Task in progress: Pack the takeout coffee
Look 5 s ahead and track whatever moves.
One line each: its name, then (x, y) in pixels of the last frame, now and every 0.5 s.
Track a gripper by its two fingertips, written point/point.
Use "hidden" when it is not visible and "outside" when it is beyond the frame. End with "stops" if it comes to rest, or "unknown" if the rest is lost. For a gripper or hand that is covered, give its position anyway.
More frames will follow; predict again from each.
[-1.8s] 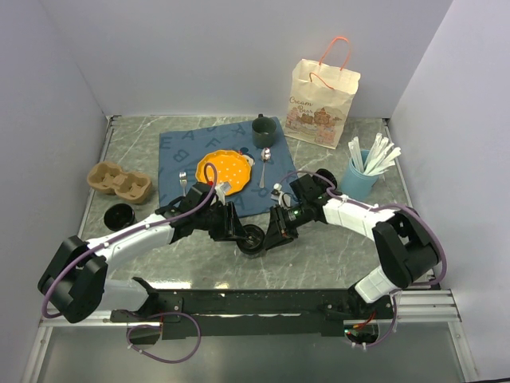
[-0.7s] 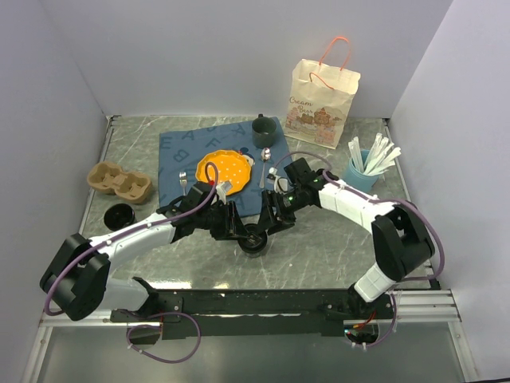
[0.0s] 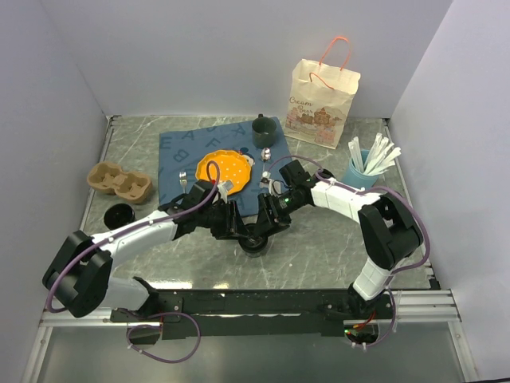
robot's left gripper: (240, 238)/(249, 236) (231, 235)/(243, 232) (227, 233)/(238, 230) (228, 236)/(237, 234) (230, 237)/(237, 236) (233, 239)/(236, 238) (227, 241)/(237, 237) (225, 222)/(234, 219) (226, 230)/(234, 228) stops

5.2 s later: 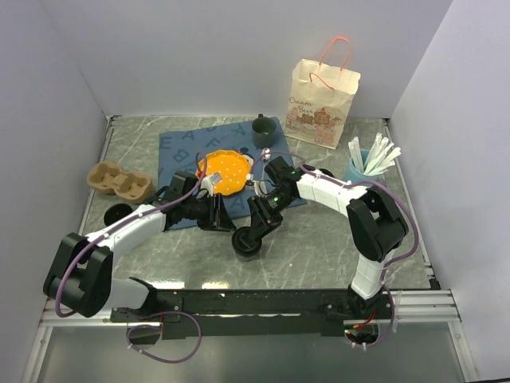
robot's left gripper: (229, 230)/(236, 229) (230, 231)/(236, 230) (231, 233)/(235, 232) (234, 234)/(239, 232) (222, 210)/(231, 208) (223, 234)/(236, 232) (223, 244)/(237, 241) (227, 242)/(237, 239) (230, 240)/(239, 237) (234, 237)/(243, 236) (236, 236)/(245, 235)
robot's right gripper: (251, 240)/(256, 239) (250, 240)/(256, 239) (249, 241)/(255, 241) (251, 243)/(257, 243) (250, 242)/(256, 242) (249, 241)/(256, 243) (244, 242)/(251, 244) (244, 241)/(253, 244) (253, 234)/(266, 237) (259, 221)/(264, 222) (258, 228)/(262, 229)

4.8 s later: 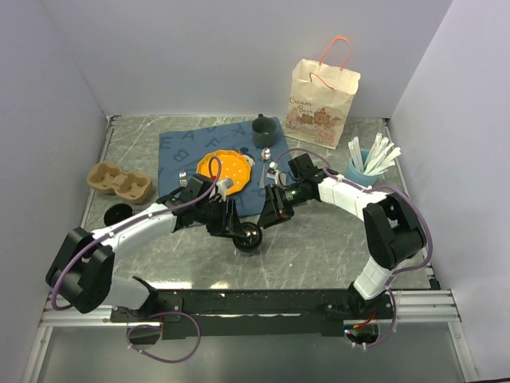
robot's right gripper: (258, 225)/(263, 226) (258, 228)/(262, 229) (258, 228)/(261, 229) (261, 228)/(264, 229) (261, 229)/(263, 230) (265, 233)/(266, 234) (265, 221)/(268, 223) stops

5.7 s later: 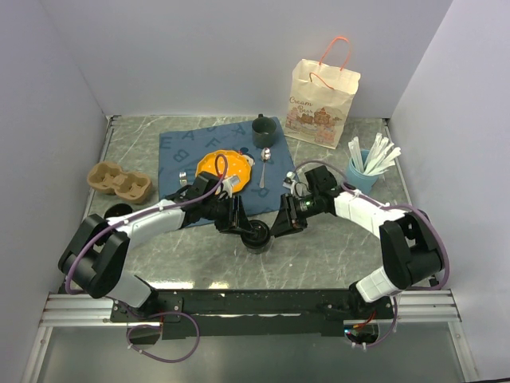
black lidded coffee cup: (256, 237) (256, 237) (255, 235) (253, 233) (255, 238) (252, 235) (254, 237) (256, 237) (256, 237) (269, 234) (293, 228)
robot's left gripper: (244, 235)/(252, 234) (245, 236)/(252, 234) (244, 233)/(253, 231) (236, 223)/(250, 220) (235, 223)/(250, 220) (217, 206)/(241, 200) (177, 215)/(203, 207) stops
robot's right gripper: (270, 233)/(274, 235) (268, 241)/(271, 242) (268, 237)/(272, 239) (271, 227)/(279, 228) (273, 226)/(281, 228) (262, 218)/(278, 216) (247, 224)/(271, 215) (248, 229)/(271, 218) (244, 238)/(267, 226) (250, 236)/(268, 226) (263, 228)/(282, 220)

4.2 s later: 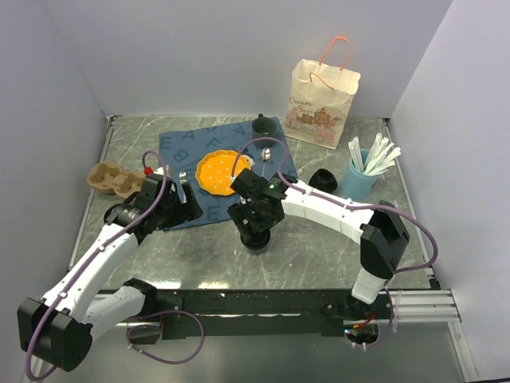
black lidded coffee cup: (256, 237) (280, 231) (304, 225) (333, 222) (350, 220) stops
robot's left gripper: (175, 220)/(201, 212) (176, 219)/(201, 211) (176, 219)/(201, 211) (176, 219)/(201, 211) (176, 219)/(201, 211) (176, 219)/(201, 211) (174, 210)/(199, 202) (173, 183)/(200, 172) (159, 177)/(181, 166) (147, 167)/(164, 155) (176, 185)/(195, 174)
robot's right gripper: (247, 239)/(268, 227) (252, 235)/(270, 226) (282, 222)/(302, 218) (333, 214)/(354, 219) (343, 207)/(363, 214) (343, 208)/(368, 217) (343, 191)/(371, 198) (322, 190)/(350, 190) (313, 197)/(337, 197) (314, 178)/(339, 180) (323, 95)/(344, 98)

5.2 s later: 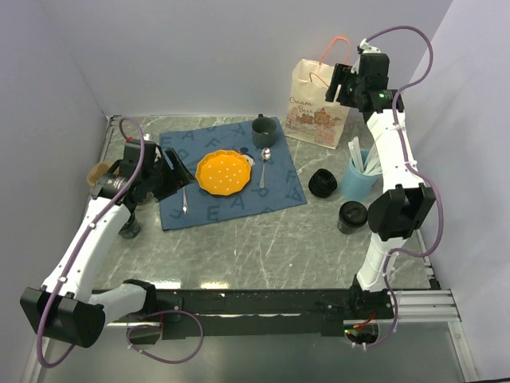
paper bag with orange handles: (321, 103) (321, 103) (320, 103) (320, 105) (320, 105) (321, 104) (322, 104) (330, 100) (339, 94) (314, 141) (290, 189)
robot's left gripper: (176, 190)/(194, 179) (176, 193)/(195, 182) (175, 197)/(194, 186) (174, 196)/(194, 184) (174, 194)/(193, 183) (174, 196)/(194, 185) (174, 196)/(194, 185) (172, 186)/(192, 175) (169, 184)/(189, 172) (152, 179)/(174, 167) (139, 195)/(162, 181)
robot's right gripper: (328, 94)/(349, 98) (345, 88)/(363, 96) (351, 95)/(356, 97) (351, 81)/(351, 81) (355, 78)/(364, 82) (353, 83)/(364, 89) (359, 91)/(359, 91) (359, 80)/(359, 80) (358, 62)/(358, 62) (309, 89)/(309, 89) (294, 202)/(294, 202)

